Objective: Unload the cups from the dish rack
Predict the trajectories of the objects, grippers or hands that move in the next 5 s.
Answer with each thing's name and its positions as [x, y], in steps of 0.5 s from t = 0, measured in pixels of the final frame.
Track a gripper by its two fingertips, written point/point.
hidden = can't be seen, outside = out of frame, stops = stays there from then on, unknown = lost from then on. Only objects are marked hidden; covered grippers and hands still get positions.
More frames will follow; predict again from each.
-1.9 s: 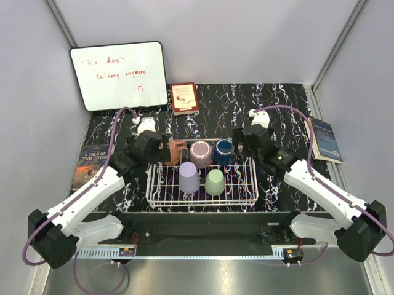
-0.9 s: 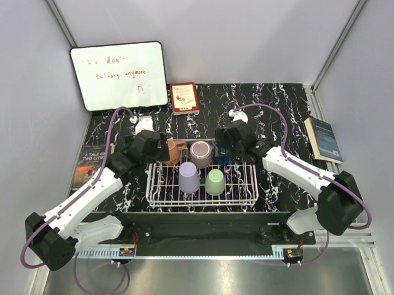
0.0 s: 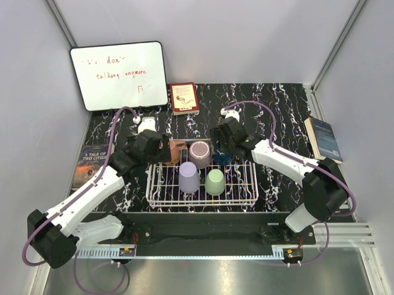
dark blue mug: [224, 152] [226, 155] [227, 152] [215, 141] [208, 135] [206, 134] [202, 133] [199, 132] [198, 135] [169, 122] hidden
robot's left gripper: [144, 153]/[167, 151] [144, 153]/[167, 152] [144, 150]/[167, 149] [148, 143]/[168, 139] [158, 136]/[175, 132] [181, 132]/[190, 132] [191, 130]/[196, 131] [201, 134]/[203, 134] [202, 137]/[203, 138] [182, 131]/[183, 131] [138, 97]/[140, 96]
robot's right gripper: [214, 148]/[232, 146] [214, 148]/[233, 146] [219, 148]/[239, 145] [211, 134]/[228, 134] [212, 125]/[218, 130] [210, 125]/[210, 130] [207, 125]/[207, 130] [201, 125]/[201, 129] [200, 130]/[201, 133] [206, 128]/[214, 130] [229, 130]/[247, 135]

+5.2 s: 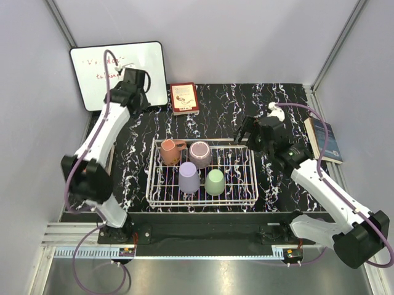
dark blue mug: hidden [139, 116] [140, 122] [140, 124] [140, 124] [140, 124] hidden hidden hidden hidden hidden
mauve mug: [200, 154] [200, 154] [200, 154] [200, 154] [194, 154] [185, 155] stops
orange mug: [171, 152] [171, 152] [171, 152] [171, 152] [165, 152] [156, 154] stops
white wire dish rack: [202, 173] [202, 173] [202, 173] [202, 173] [197, 173] [189, 173] stops
lavender cup: [189, 178] [189, 178] [189, 178] [189, 178] [184, 178] [177, 178] stops
light green cup: [215, 183] [215, 183] [215, 183] [215, 183] [210, 181] [203, 182] stops
robot's left gripper: [139, 105]/[141, 105] [145, 113]/[146, 113] [147, 123]/[149, 123] [143, 120]/[151, 117] [142, 107]/[161, 100] [133, 121]/[155, 113] [130, 127]/[152, 118] [126, 137]/[149, 128] [127, 141]/[150, 133] stops
robot's right gripper: [235, 134]/[254, 141] [236, 141]/[256, 146] [234, 144]/[254, 149] [231, 143]/[251, 148] [225, 143]/[246, 145] [218, 137]/[240, 138] [195, 134]/[217, 129] [177, 147]/[197, 139] [171, 155]/[190, 147] [175, 154]/[195, 146] [177, 155]/[196, 147]

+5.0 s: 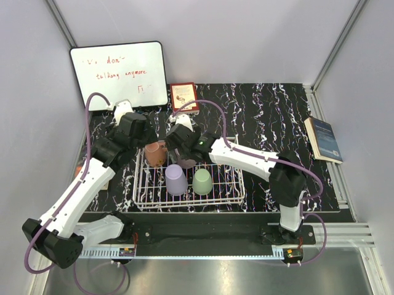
mauve mug: [186, 155] [186, 155] [192, 155] [201, 139] [207, 142] [201, 139] [198, 138] [196, 137] [198, 140] [199, 141] [191, 134]
robot's left gripper: [128, 140]/[151, 133] [129, 141]/[152, 133] [130, 142]/[153, 134] [133, 141]/[155, 133] [159, 138]/[175, 134] [182, 132]/[192, 132] [191, 131]/[196, 132] [199, 136]/[199, 136] [199, 139]/[200, 140] [199, 141]/[200, 141] [193, 132]/[194, 132]
robot's right gripper: [177, 155]/[196, 147] [179, 158]/[195, 151] [185, 160]/[202, 152] [193, 139]/[214, 134] [205, 144]/[218, 144] [202, 140]/[207, 140] [199, 140]/[203, 140] [197, 141]/[199, 141] [200, 147]/[203, 144] [200, 149]/[204, 146] [201, 154]/[208, 151]

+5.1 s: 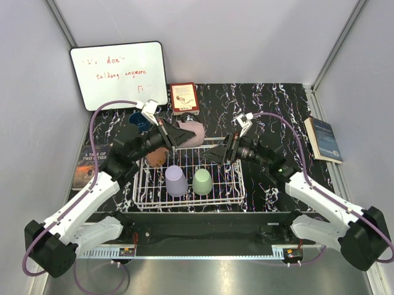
mauve mug: [190, 133] [166, 120] hidden [118, 123] [117, 128] [120, 129] stops
robot's left gripper: [193, 132]/[194, 132] [173, 119]/[174, 118] [120, 112]/[121, 111] [122, 115]/[123, 115] [123, 122]/[124, 122] [126, 124]/[127, 123] [126, 127]/[128, 126] [118, 126]/[131, 119] [106, 120]/[124, 107] [136, 137]/[158, 130] [142, 145]/[163, 140]
robot's right gripper: [202, 154]/[210, 150] [212, 149]/[227, 148] [219, 149]/[237, 150] [219, 150]/[237, 150] [215, 149]/[233, 149] [214, 148]/[232, 149] [214, 148]/[232, 149] [214, 149]/[232, 150] [216, 148]/[234, 149] [216, 148]/[235, 149] [211, 153]/[230, 153]

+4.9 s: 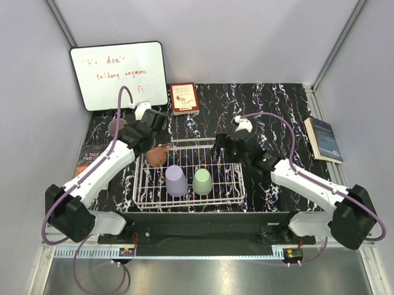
orange mug: [156, 154] [156, 154] [159, 154] [160, 154] [167, 144] [182, 138] [194, 135] [195, 136] [198, 136] [203, 139] [204, 139]
robot's left gripper: [140, 143]/[162, 137] [145, 151]/[166, 147] [149, 152]/[163, 150] [149, 154]/[166, 151] [154, 144]/[170, 140] [172, 139]/[185, 136] [188, 135]/[196, 133] [187, 136]/[196, 134] [192, 135]/[199, 134] [197, 140]/[203, 138] [201, 140]/[205, 138]
robot's right gripper: [212, 152]/[231, 153] [210, 153]/[229, 153] [211, 153]/[230, 153] [211, 153]/[231, 154] [214, 153]/[233, 155] [206, 147]/[220, 146] [199, 150]/[205, 147] [206, 151]/[216, 148] [205, 151]/[215, 146] [200, 150]/[208, 145] [194, 150]/[198, 147]

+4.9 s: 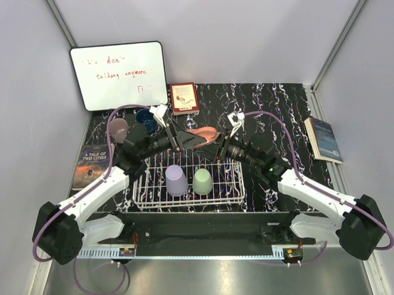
orange mug: [203, 138] [204, 141] [206, 143] [215, 144] [209, 104] [212, 106] [210, 113] [207, 116] [210, 120] [213, 125] [209, 131]
robot's left gripper: [200, 141]/[205, 139] [202, 141]/[207, 140] [202, 142]/[208, 140] [184, 134]/[197, 129] [147, 141]/[163, 129] [139, 150]/[157, 138] [142, 154]/[160, 142] [144, 158]/[163, 147] [145, 160]/[164, 148] [146, 160]/[165, 149] [149, 161]/[168, 151]
robot's right gripper: [194, 150]/[198, 147] [197, 152]/[201, 149] [204, 152]/[204, 151] [213, 152]/[214, 152] [205, 116]/[206, 116] [201, 102]/[202, 103] [202, 110]/[203, 110] [199, 117]/[200, 117] [201, 118]/[202, 118] [208, 126]/[208, 126] [199, 135]/[200, 135]

